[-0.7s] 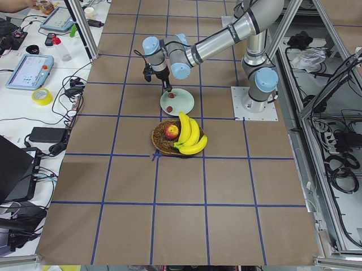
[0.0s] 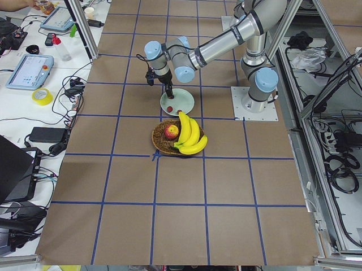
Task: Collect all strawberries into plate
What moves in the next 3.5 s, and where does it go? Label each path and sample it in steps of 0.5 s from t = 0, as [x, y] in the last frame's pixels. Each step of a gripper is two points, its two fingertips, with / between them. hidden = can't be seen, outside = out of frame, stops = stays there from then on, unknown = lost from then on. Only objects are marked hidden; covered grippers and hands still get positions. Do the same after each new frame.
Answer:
robot's left gripper: [172, 96]/[170, 84] [167, 77]/[166, 66] [170, 51]/[170, 39] [171, 46]/[173, 34] [173, 44]/[175, 32] stops

